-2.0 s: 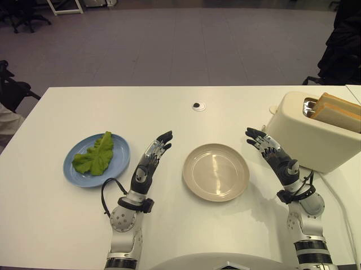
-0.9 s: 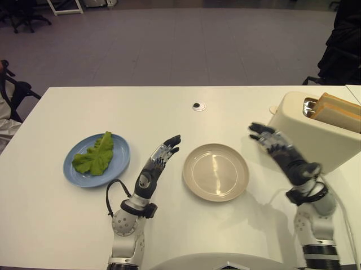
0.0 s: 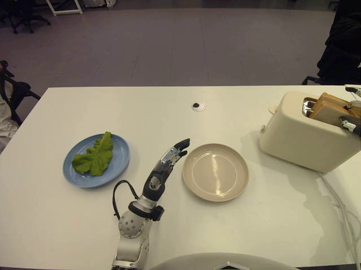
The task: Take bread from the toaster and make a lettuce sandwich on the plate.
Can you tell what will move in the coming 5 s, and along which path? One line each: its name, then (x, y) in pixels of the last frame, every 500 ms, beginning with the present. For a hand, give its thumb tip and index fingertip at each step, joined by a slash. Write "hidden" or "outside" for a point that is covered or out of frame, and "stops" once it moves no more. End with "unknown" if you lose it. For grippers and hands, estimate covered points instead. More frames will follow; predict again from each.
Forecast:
white bread slice: (334, 118) (326, 103) (227, 153) (218, 172) (218, 172) (218, 172) (218, 172) (218, 172) (218, 172) (216, 163) (214, 159)
green lettuce leaf: (95, 156) (95, 156) (95, 156) (95, 156) (95, 155) (112, 132) (152, 140) (208, 169) (220, 173) (220, 171) (225, 169)
beige plate: (215, 172) (215, 172) (215, 172) (218, 173) (218, 173) (218, 173) (218, 173) (218, 173) (218, 173) (217, 166) (215, 161)
left robot hand: (153, 184)/(189, 140) (152, 183)/(187, 138) (151, 181)/(185, 136) (148, 154)/(138, 119) (98, 168)/(86, 152) (110, 146)/(103, 129) (150, 155)/(145, 134) (210, 186)/(203, 157) (220, 191)/(215, 158) (212, 180)/(214, 161) (212, 173)/(216, 163)
right robot hand: (341, 120)/(346, 106) (341, 96)/(338, 84) (238, 142)/(225, 128) (221, 150)/(209, 143) (240, 145)/(213, 133) (254, 139)/(222, 122) (267, 135)/(229, 115) (278, 132)/(237, 110) (278, 132)/(237, 110) (277, 134)/(235, 112) (274, 135)/(233, 114)

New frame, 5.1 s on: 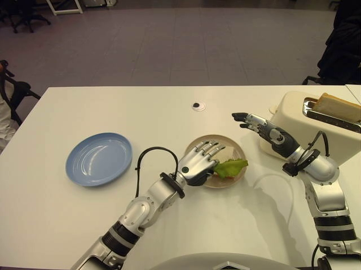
white bread slice: (214, 160) (215, 161) (221, 166) (221, 165) (221, 165) (221, 165) (221, 165) (221, 165) (220, 165) (216, 164) (216, 165)
white bread slice: (338, 110) (338, 110) (338, 110) (338, 110) (342, 94) (346, 79) (350, 63) (259, 116) (224, 160) (218, 156) (219, 157)
green lettuce leaf: (226, 168) (222, 153) (219, 164) (214, 168) (214, 168) (213, 168) (213, 168) (213, 168) (211, 167) (208, 164) (208, 165)
left robot hand: (213, 173)/(218, 163) (209, 158)/(214, 148) (218, 172)/(220, 146) (214, 177)/(213, 142) (203, 175)/(204, 140) (192, 174)/(195, 138) (180, 173)/(186, 137) (187, 176)/(192, 135) (207, 190)/(210, 148) (222, 212)/(224, 175) (206, 215)/(208, 189)
right robot hand: (274, 135)/(232, 115) (271, 137)/(230, 116) (269, 137)/(229, 118) (269, 137)/(228, 118) outside outside outside (273, 108)/(273, 93) (229, 151)/(221, 138) (225, 152)/(218, 140) (238, 182)/(231, 170)

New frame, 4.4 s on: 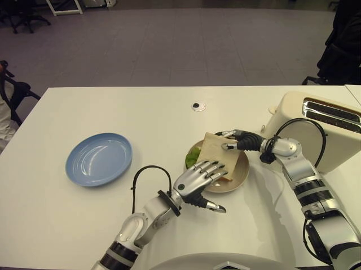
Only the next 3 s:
white bread slice: (216, 164) (216, 165) (215, 166) (212, 155) (205, 127) stops
white bread slice: (218, 156) (218, 157) (219, 158) (216, 147) (207, 118) stops
green lettuce leaf: (208, 164) (208, 165) (207, 165) (204, 155) (198, 126) stops
beige plate: (217, 165) (216, 165) (215, 166) (212, 155) (204, 127) stops
left robot hand: (225, 211)/(227, 173) (209, 214)/(211, 186) (193, 217)/(195, 199) (184, 201)/(186, 190) (184, 157)/(186, 147) (205, 178)/(215, 143) (149, 177)/(182, 130)
right robot hand: (223, 146)/(215, 134) (236, 176)/(228, 164) (248, 206)/(241, 193) (246, 204)/(240, 193) (221, 155)/(219, 147) (266, 181)/(236, 150) (311, 156)/(250, 124)

